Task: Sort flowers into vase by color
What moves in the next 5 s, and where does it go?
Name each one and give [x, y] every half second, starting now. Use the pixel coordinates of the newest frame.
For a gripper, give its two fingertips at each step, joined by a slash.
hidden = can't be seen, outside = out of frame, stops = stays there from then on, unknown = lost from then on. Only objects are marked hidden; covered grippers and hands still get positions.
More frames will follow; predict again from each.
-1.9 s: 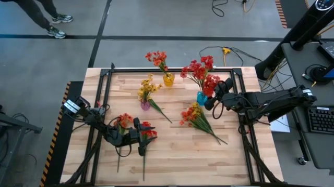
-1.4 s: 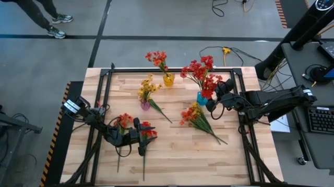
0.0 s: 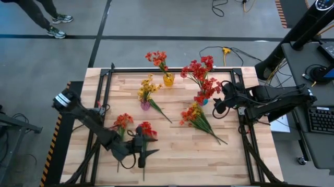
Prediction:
yellow flower bunch: [201, 118] [201, 118] [201, 118] [201, 118] [201, 118] [201, 118] [201, 119] [200, 119] [199, 118] [198, 118] [194, 119]
robot's left gripper: [158, 141]/[159, 150] [140, 146]/[142, 153] [123, 149]/[128, 154] [123, 146]/[128, 151] [126, 142]/[131, 148] [130, 139]/[134, 145] [134, 135]/[138, 142] [135, 134]/[139, 141] [142, 146]/[144, 154] [148, 148]/[149, 157] [156, 147]/[156, 156]
robot's right gripper: [214, 99]/[221, 92] [216, 103]/[223, 97] [216, 109]/[222, 103] [210, 121]/[216, 113] [206, 125]/[211, 118] [202, 124]/[207, 118] [202, 121]/[205, 118] [203, 119]/[203, 119] stops

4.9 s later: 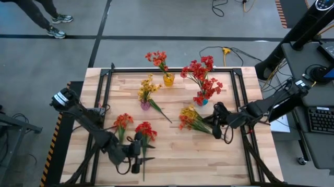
yellow flower bunch: [196, 118] [187, 122] [175, 135] [164, 139] [161, 139] [159, 138] [158, 137] [157, 135] [150, 126] [133, 105] [129, 97]
robot's left gripper: [155, 148]/[155, 157] [157, 139]/[158, 148] [160, 132]/[162, 145] [168, 136]/[169, 149] [169, 134]/[171, 146] [172, 134]/[172, 143] [172, 136]/[172, 139] [172, 137]/[172, 138] [161, 124]/[161, 125] [142, 103]/[142, 103] [138, 95]/[138, 96]
robot's right gripper: [203, 120]/[203, 120] [192, 126]/[192, 126] [180, 136]/[180, 136] [169, 139]/[169, 139] [168, 140]/[168, 140] [165, 137]/[165, 137] [165, 136]/[165, 136] [165, 137]/[165, 134] [172, 128]/[173, 120] [176, 127]/[176, 118] [175, 125]/[175, 117]

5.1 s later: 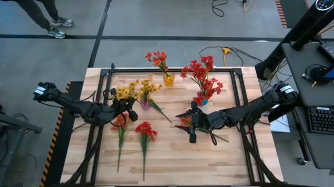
yellow flower bunch: [128, 95] [131, 93] [134, 92] [137, 92] [139, 92] [143, 93] [147, 95] stops
robot's left gripper: [138, 94]/[138, 95] [140, 91]/[140, 91] [141, 91]/[142, 92] [142, 92]/[143, 93] [142, 92]/[143, 93] [140, 92]/[145, 97] [138, 96]/[144, 104] [137, 109]/[141, 119] [142, 124]/[145, 135] [144, 127]/[147, 138] [144, 127]/[147, 138]
robot's right gripper: [175, 125]/[175, 117] [174, 122]/[175, 114] [174, 122]/[175, 114] [174, 122]/[175, 114] [174, 122]/[175, 114] [174, 122]/[175, 114] [174, 122]/[175, 115] [178, 124]/[180, 117] [188, 127]/[190, 121] [198, 132]/[200, 124] [198, 134]/[202, 123]

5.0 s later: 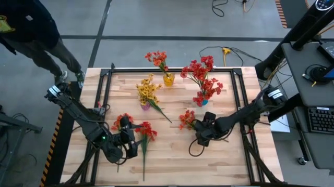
orange flower bunch: [195, 125] [195, 125] [194, 126] [190, 127] [181, 131] [179, 137] [176, 137] [174, 135] [173, 135] [171, 134] [171, 132]
robot's left gripper: [144, 127]/[147, 138] [144, 126]/[147, 137] [144, 126]/[147, 137] [144, 126]/[147, 137] [148, 132]/[149, 144] [155, 133]/[155, 145] [163, 132]/[164, 144] [168, 132]/[169, 143] [168, 136]/[168, 139] [167, 137]/[167, 137] [165, 132]/[165, 132]
robot's right gripper: [198, 134]/[202, 123] [198, 132]/[201, 125] [199, 131]/[200, 128] [199, 130]/[199, 130] [181, 133]/[181, 133] [171, 142]/[171, 141] [173, 137]/[172, 137] [166, 139]/[166, 138] [166, 138]/[166, 138] [163, 138]/[162, 131] [162, 139]/[161, 129]

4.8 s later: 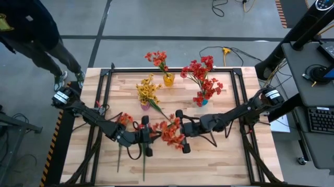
orange flower bunch: [171, 132] [170, 131] [172, 128] [173, 123] [169, 105] [171, 68] [172, 51] [167, 50] [166, 50] [164, 51] [163, 52]
robot's left gripper: [165, 133]/[165, 133] [165, 132]/[165, 132] [165, 131]/[165, 132] [162, 129]/[163, 137] [155, 127]/[156, 136] stops
robot's right gripper: [164, 140]/[162, 129] [161, 137]/[160, 129] [160, 134]/[160, 133] [164, 129]/[164, 128] [164, 109]/[164, 108] [164, 76]/[164, 76] [166, 58]/[167, 58] [162, 62]/[163, 62] [163, 60]/[164, 60] [163, 60]/[164, 60] [162, 63]/[162, 63]

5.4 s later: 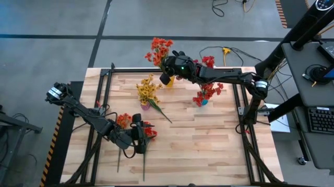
orange flower bunch: [163, 54] [163, 52] [165, 51] [162, 55] [161, 56] [162, 60] [164, 63] [165, 72] stops
robot's left gripper: [155, 126]/[156, 135] [155, 126]/[156, 135] [155, 126]/[156, 135] [154, 126]/[155, 135] [154, 126]/[155, 135] [154, 126]/[155, 135] [154, 126]/[155, 135] [154, 126]/[155, 135] [150, 135]/[151, 144] [137, 153]/[140, 161] [135, 156]/[140, 162]
robot's right gripper: [162, 64]/[162, 64] [161, 62]/[162, 62] [163, 60]/[164, 60] [162, 64]/[162, 63] [163, 65]/[163, 64] [162, 66]/[165, 64] [165, 70]/[168, 66] [167, 73]/[171, 68] [173, 82]/[176, 77] [188, 95]/[189, 90] [196, 120]/[196, 116]

